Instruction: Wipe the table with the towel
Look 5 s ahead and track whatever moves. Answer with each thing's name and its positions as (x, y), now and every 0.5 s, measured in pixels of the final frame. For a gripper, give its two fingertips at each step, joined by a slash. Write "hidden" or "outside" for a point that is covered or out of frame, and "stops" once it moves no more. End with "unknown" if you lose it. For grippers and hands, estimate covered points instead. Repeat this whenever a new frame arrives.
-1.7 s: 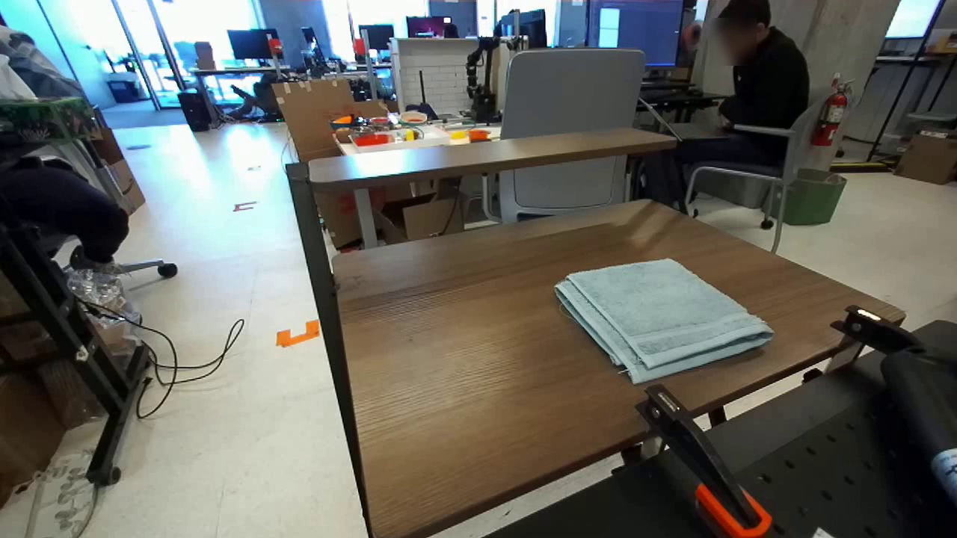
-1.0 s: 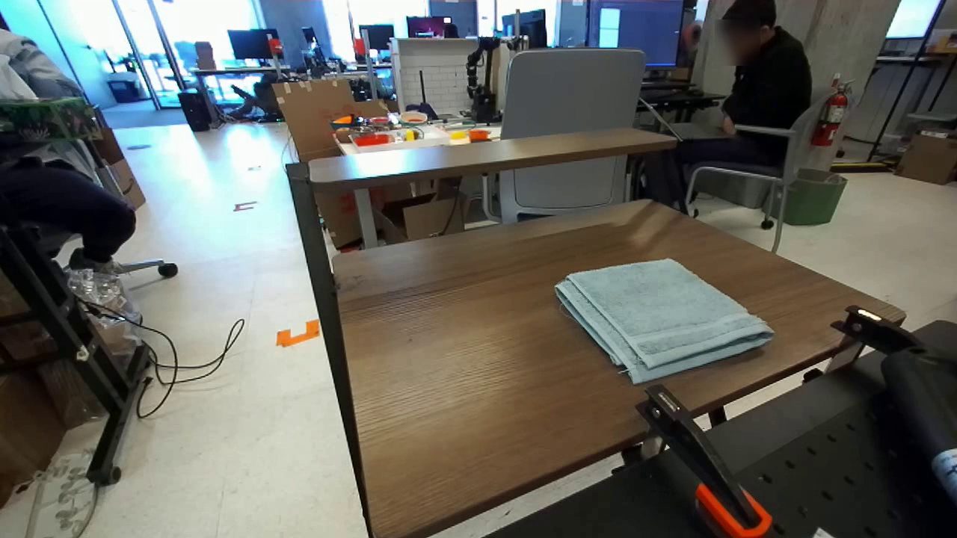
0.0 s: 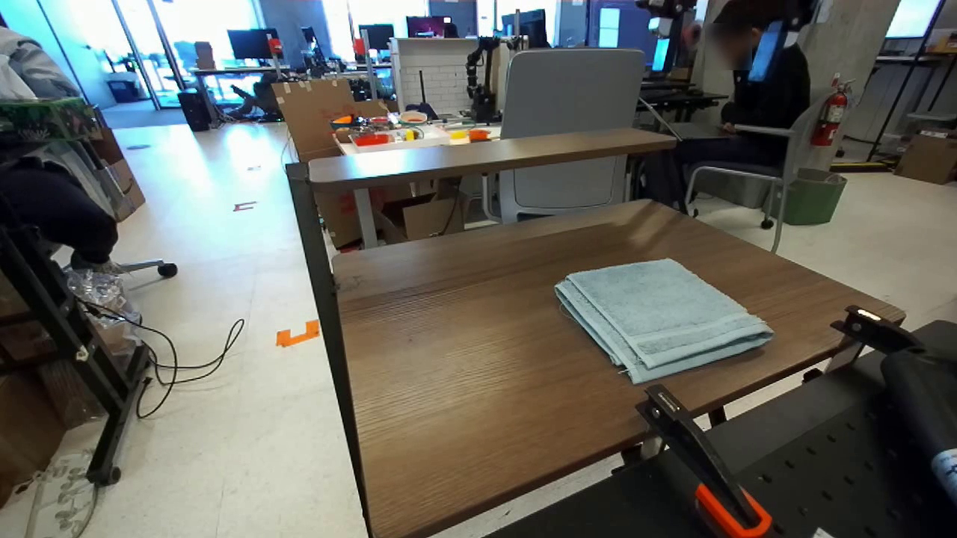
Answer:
light blue folded towel: (659, 315) (659, 315) (659, 315) (646, 303) (632, 290) (624, 277) (620, 264) (616, 253) (608, 242) (631, 233) (679, 238)
gripper: (759, 80)/(668, 74) (735, 193)/(647, 197) (731, 295)/(653, 302) (723, 305)/(648, 312) (699, 310)/(626, 316) (661, 282)/(598, 282) (662, 267)/(606, 267) (664, 263)/(608, 265) (656, 261)/(602, 259) (674, 254)/(628, 243) (730, 251)/(678, 248)

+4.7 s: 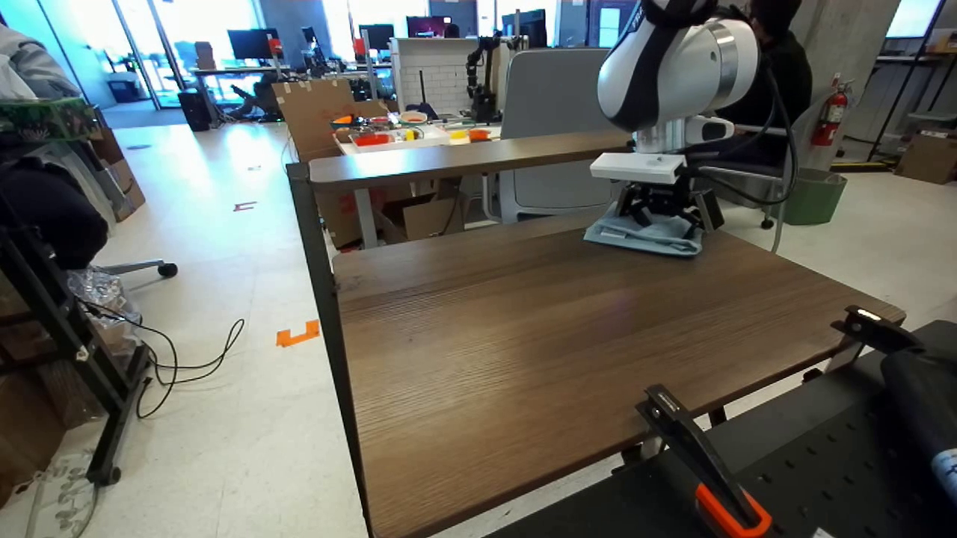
light blue folded towel: (646, 230) (694, 242) (719, 259) (711, 262) (702, 265) (692, 263) (692, 263) (692, 263) (692, 263) (637, 261) (559, 298)
gripper: (691, 252)/(645, 243) (746, 252)/(690, 252) (776, 254)/(711, 264) (771, 253)/(703, 272) (766, 252)/(699, 270) (738, 267)/(675, 269) (742, 263)/(677, 271) (742, 263)/(678, 271) (742, 262)/(677, 269) (687, 265)/(628, 262) (612, 305)/(548, 295)

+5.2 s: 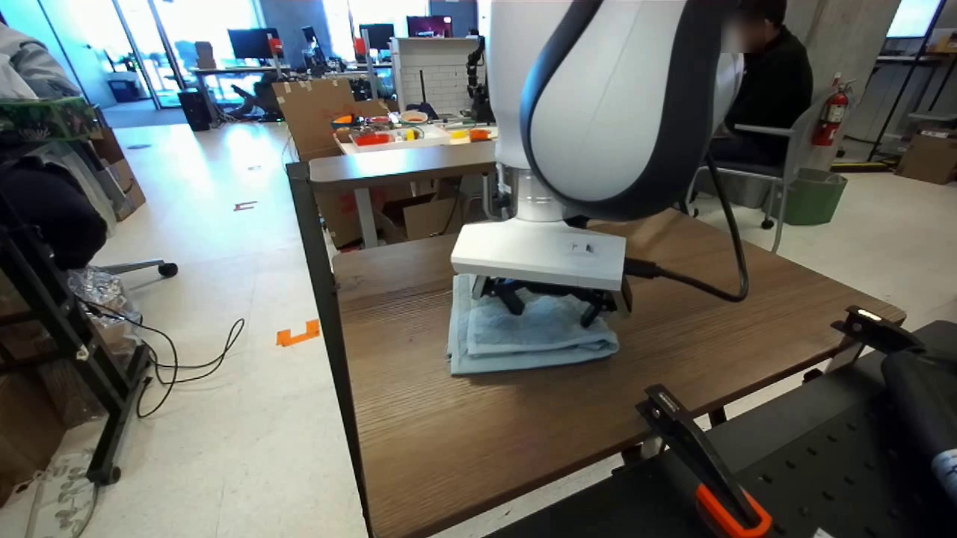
light blue folded towel: (528, 321) (506, 357) (530, 309) (527, 296) (508, 290) (488, 284) (484, 279) (519, 276) (546, 273) stops
gripper: (587, 332)/(517, 323) (568, 366)/(489, 362) (587, 308)/(521, 298) (588, 306)/(523, 296) (533, 310)/(470, 296) (482, 306)/(425, 289) (557, 286)/(499, 275) (675, 254)/(602, 255) (694, 267)/(614, 274) (697, 256)/(616, 262) (697, 257)/(616, 262)

